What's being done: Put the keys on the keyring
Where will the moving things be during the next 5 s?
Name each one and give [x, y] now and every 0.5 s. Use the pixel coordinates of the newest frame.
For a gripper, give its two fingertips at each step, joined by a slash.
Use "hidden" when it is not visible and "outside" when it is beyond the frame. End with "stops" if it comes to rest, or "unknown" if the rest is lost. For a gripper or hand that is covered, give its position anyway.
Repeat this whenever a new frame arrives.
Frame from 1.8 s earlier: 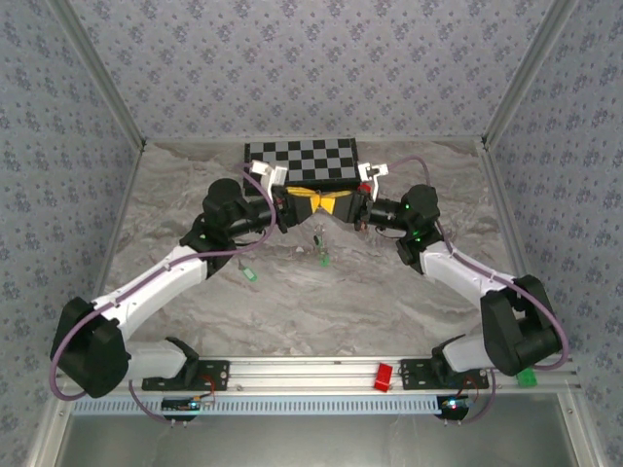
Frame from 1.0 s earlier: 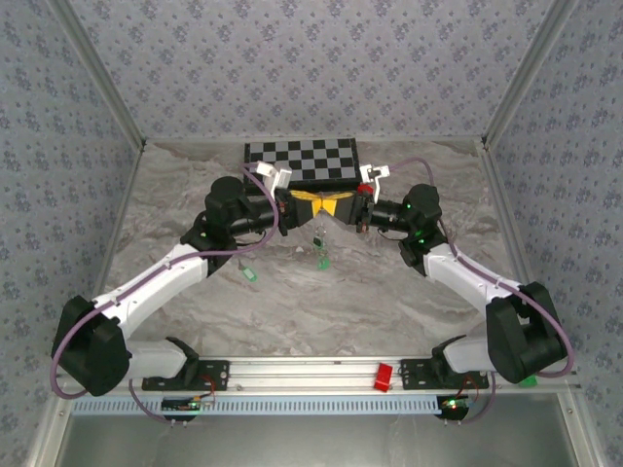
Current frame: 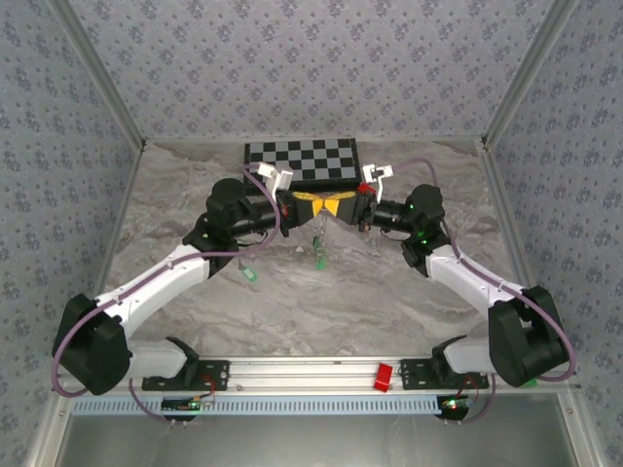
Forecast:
large metal keyring: [320, 223] [323, 223] [321, 224] [319, 223] [322, 223] [327, 231] [327, 238] [326, 240] [327, 250] [326, 257] [325, 259]
key with green head: [319, 265] [326, 259] [322, 267] [317, 264] [324, 263] [332, 268] [324, 268] [318, 266] [320, 278] [318, 286] [315, 289]
key with green tag: [318, 253] [328, 248] [322, 256] [313, 255] [325, 253] [330, 260] [315, 263] [313, 268] [321, 279] [324, 281] [328, 278]
robot's left gripper: [322, 202]/[322, 202] [322, 203]/[322, 203] [322, 201]/[322, 201] [322, 200]/[322, 200] [323, 201]/[323, 201] [305, 193]/[319, 204] [289, 199]/[309, 210] [286, 202]/[307, 212] [257, 220]/[287, 223] [223, 253]/[240, 248] [238, 266]/[246, 263]
robot's right gripper: [326, 201]/[326, 200] [325, 207]/[326, 206] [325, 204]/[326, 202] [325, 203]/[325, 202] [325, 203]/[325, 203] [329, 212]/[329, 212] [331, 222]/[331, 222] [335, 221]/[335, 221] [332, 232]/[332, 232] [329, 242]/[329, 242] [330, 242]/[330, 242]

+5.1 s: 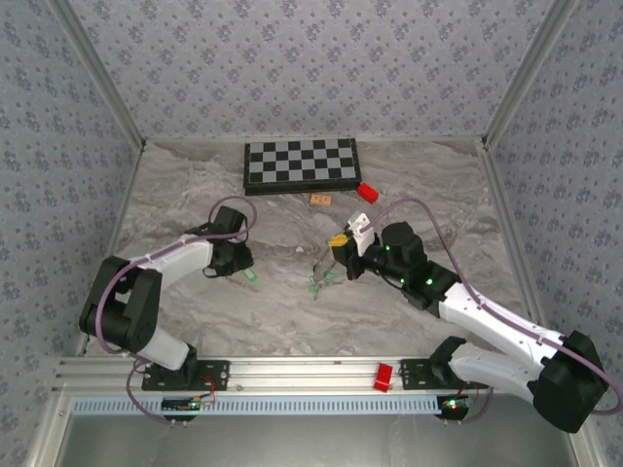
key with green tag: [247, 271] [247, 271] [252, 267] [261, 263] [262, 285] [262, 291] [266, 286] [266, 285] hidden hidden [267, 283]
robot's left gripper: [239, 266]/[248, 263] [243, 265]/[244, 265] [248, 254]/[248, 254] [261, 248]/[261, 248] [256, 281]/[256, 281] [265, 282]/[265, 282] [272, 271]/[272, 271] [269, 270]/[269, 270] [271, 269]/[271, 269] [264, 273]/[272, 274] [251, 260]/[268, 260]

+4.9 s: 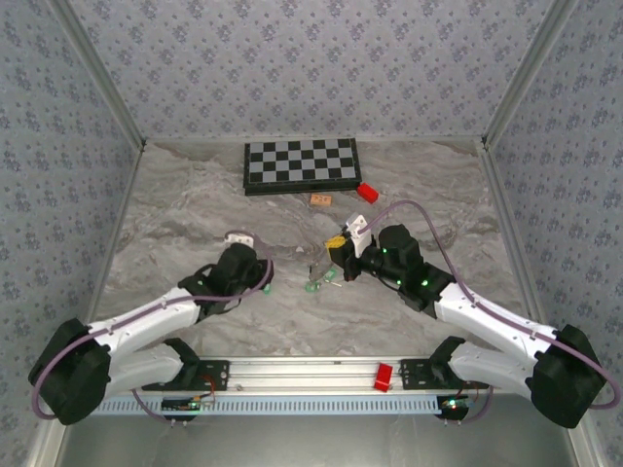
robot's left gripper: [252, 264]/[269, 264] [267, 263]/[280, 265] [266, 270]/[275, 271] [268, 272]/[273, 273] [267, 272]/[272, 273] [266, 275]/[271, 277] [269, 276]/[269, 276] [272, 268]/[272, 268] [275, 264]/[275, 264] [275, 260]/[275, 260] [273, 260]/[285, 262]

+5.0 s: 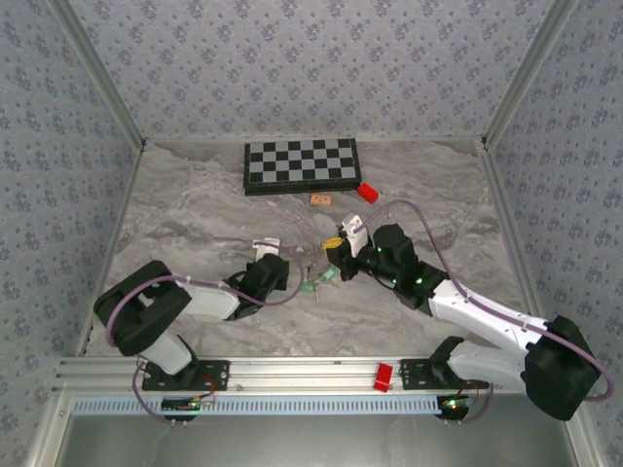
key with green tag: hidden [275, 270] [275, 270] [275, 270] [275, 270] [275, 271] [274, 270] [275, 269] [278, 256] hidden [295, 245]
robot's left gripper: [273, 260]/[285, 262] [268, 243]/[281, 243] [274, 257]/[281, 256] [271, 262]/[278, 261] [274, 265]/[279, 263] [275, 265]/[279, 264] [277, 264]/[280, 264] [279, 264]/[279, 264] [278, 249]/[278, 249] [282, 234]/[282, 234] [295, 227]/[295, 227]

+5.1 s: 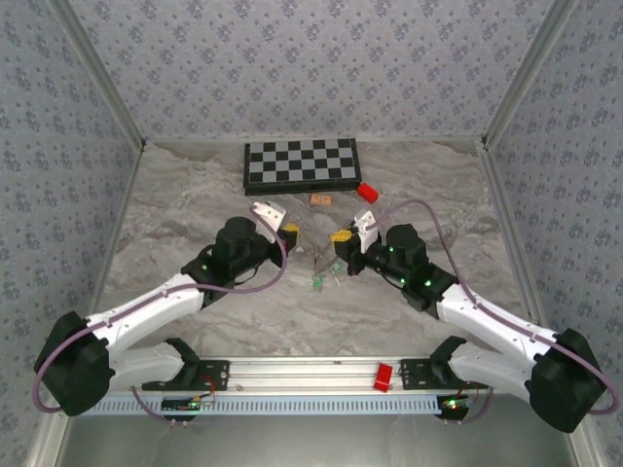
key with green tag: [295, 245] [307, 245] [314, 245] [316, 245] stops
key with green head: [317, 283] [318, 284] [321, 289] [326, 295] stops
key with green tag: [337, 270] [325, 274] stops
robot's left gripper: [298, 229]/[298, 229] [312, 233]/[312, 233] [318, 230]/[318, 230] [319, 234]/[319, 234] [319, 236]/[319, 236] stops

